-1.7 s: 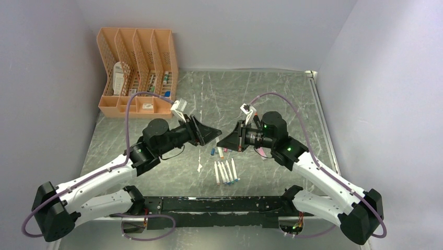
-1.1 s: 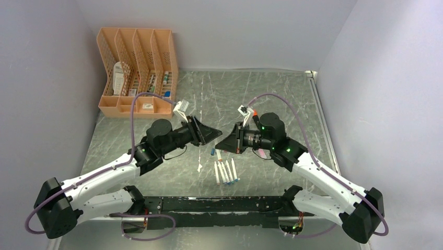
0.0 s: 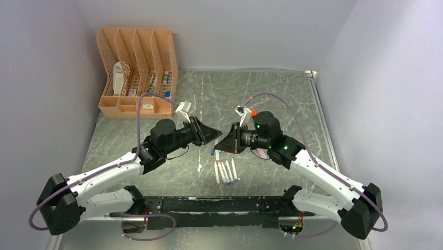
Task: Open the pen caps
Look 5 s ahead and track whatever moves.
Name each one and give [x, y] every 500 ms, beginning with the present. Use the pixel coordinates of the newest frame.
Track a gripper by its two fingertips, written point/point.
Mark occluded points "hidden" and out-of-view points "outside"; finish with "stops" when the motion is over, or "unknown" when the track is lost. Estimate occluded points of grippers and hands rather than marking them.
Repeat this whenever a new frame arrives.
white marker with orange end: [217, 151] [218, 151] [219, 151] [219, 150] [220, 150] [221, 150] [225, 155] [234, 160] [240, 166] stops
grey marker cap: hidden hidden hidden hidden hidden hidden hidden [198, 107] [195, 120] [195, 124] [196, 125]
robot's left gripper: [220, 132]/[222, 132] [220, 132]/[223, 132] [223, 133]/[223, 133] [221, 132]/[224, 132] [222, 131]/[224, 131] [224, 131]/[225, 131] [195, 93]/[196, 92] [198, 108]/[199, 108] [195, 120]/[196, 119] stops
robot's right gripper: [216, 146]/[217, 146] [217, 147]/[218, 147] [217, 149]/[221, 148] [217, 148]/[217, 147] [217, 149]/[218, 149] [219, 150]/[220, 150] [224, 162]/[224, 162] [237, 160]/[238, 160] [242, 165]/[243, 165] [239, 166]/[240, 166] [236, 167]/[240, 167]

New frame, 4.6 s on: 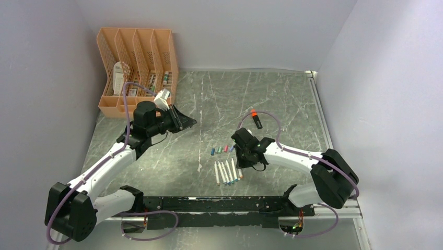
grey marker cap: [195, 124] [196, 125] hidden hidden hidden [235, 148] stops
robot's left gripper: [195, 122]/[196, 122] [196, 124]/[197, 123] [224, 136]/[226, 136] [241, 146]/[242, 146] [239, 149]/[240, 149] [236, 148]/[238, 148] [234, 147]/[237, 147] [233, 147]/[237, 147] [234, 133]/[244, 133] [212, 136]/[229, 137] [201, 138]/[217, 139]
robot's right gripper: [238, 166]/[240, 166] [236, 167]/[241, 167] [239, 149]/[247, 148] [248, 147]/[257, 147] [248, 149]/[257, 148] [247, 150]/[256, 149] [246, 149]/[255, 149] [246, 150]/[255, 149] [246, 147]/[256, 146] [254, 139]/[264, 140] [256, 147]/[264, 147]

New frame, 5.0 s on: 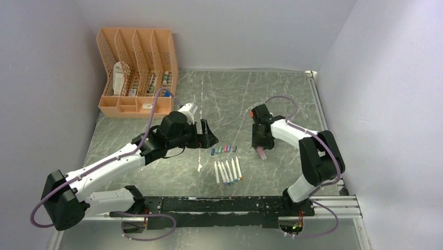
pink highlighter: [261, 151] [256, 151] [246, 138] [239, 146] [235, 148] [233, 147] [231, 146] [225, 144] stops
pink highlighter cap: [258, 145] hidden [244, 127] [237, 136] [232, 137] [231, 136] [231, 135] [224, 132] stops
robot's left gripper: [201, 139]/[217, 139] [206, 141]/[221, 142] [222, 135]/[234, 135] [225, 137]/[237, 135] [229, 135]/[236, 134] [234, 137]/[236, 136] [233, 135]/[234, 135] [228, 133]/[228, 133] [227, 133]/[227, 134] [228, 135]/[227, 135] [230, 135]/[231, 136]
robot's right gripper: [256, 147]/[264, 148] [255, 146]/[258, 146] [243, 136]/[246, 136] [235, 144]/[237, 143] [232, 147]/[234, 146] [230, 145]/[233, 144] [230, 144]/[236, 143] [227, 149]/[232, 147] [223, 149]/[224, 148] stops

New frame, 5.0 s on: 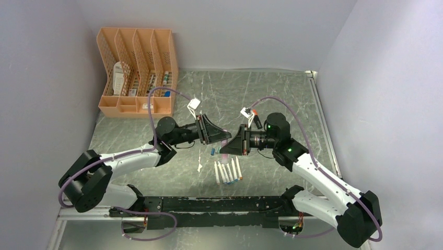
pink highlighter: [225, 146] [225, 151] [227, 163] [224, 169] [220, 169] [217, 173] [215, 172] [214, 172] [211, 173] [209, 173] [208, 173]
pink highlighter cap: [224, 134] [224, 133] [217, 117] [200, 108] [194, 132] [194, 133] [194, 133] [194, 133] [193, 134] stops
robot's left gripper: [231, 135]/[231, 136] [231, 136]/[232, 137] [214, 94]/[215, 94] [203, 109]/[205, 109] [198, 130]/[200, 130] [198, 131]/[200, 130] [198, 131]/[200, 131] [198, 131]/[200, 131] [198, 131]/[200, 131] [197, 134]/[199, 133] [193, 137]/[196, 136]
robot's right gripper: [220, 150]/[221, 150] [221, 152]/[222, 151] [222, 173]/[223, 172] [221, 169]/[223, 168] [216, 168]/[218, 168] [214, 171]/[217, 171] [212, 171]/[214, 171] [211, 171]/[215, 170] [210, 167]/[215, 166] [212, 157]/[223, 155] [225, 154]/[237, 152]

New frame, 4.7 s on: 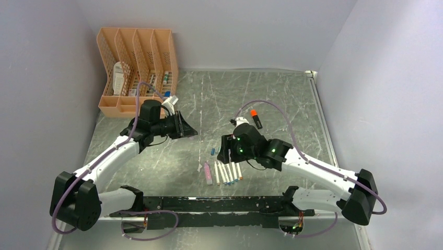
pink highlighter cap: [192, 135] [193, 140] [195, 144] [199, 146] [203, 146] [205, 149] [207, 150] stops
robot's left gripper: [195, 134]/[197, 133] [193, 138]/[196, 138] [197, 144]/[200, 143] [202, 146]/[204, 145] [206, 146]/[208, 145] [207, 150]/[210, 149] [209, 150]/[212, 149] [206, 148]/[213, 147] [195, 134]/[211, 132] [191, 138]/[206, 137] [190, 140]/[206, 140]
robot's right gripper: [219, 157]/[230, 154] [228, 156]/[239, 154] [232, 154]/[243, 153] [235, 153]/[246, 151] [235, 153]/[246, 152] [235, 152]/[247, 152] [236, 152]/[247, 151] [236, 153]/[247, 152] [237, 130]/[250, 130] [252, 124]/[262, 125] [256, 121]/[261, 121]

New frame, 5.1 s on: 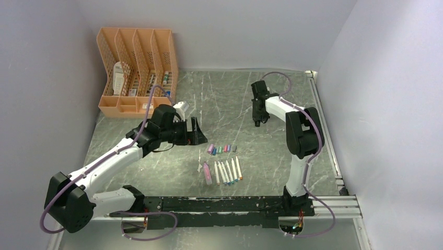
black highlighter with orange cap: [256, 118] [246, 124] [228, 138] [221, 158] [221, 157] [221, 157] [221, 157] [221, 157] [221, 157] stops
white marker with blue end: [226, 174] [226, 174] [225, 178] [221, 195] stops
robot's left gripper: [192, 140]/[207, 140] [203, 137]/[215, 134] [212, 132]/[220, 126] [212, 132]/[220, 126] [199, 139]/[209, 134] [188, 146]/[200, 141] [187, 148]/[199, 143] stops
robot's right gripper: [256, 120]/[259, 120] [244, 124]/[246, 124] [230, 140]/[231, 139] [227, 144]/[228, 143] [223, 155]/[229, 152] [218, 153]/[223, 148] [219, 157]/[224, 152] [219, 158]/[224, 153] [219, 158]/[223, 153] [216, 160]/[221, 154] [217, 159]/[220, 155]

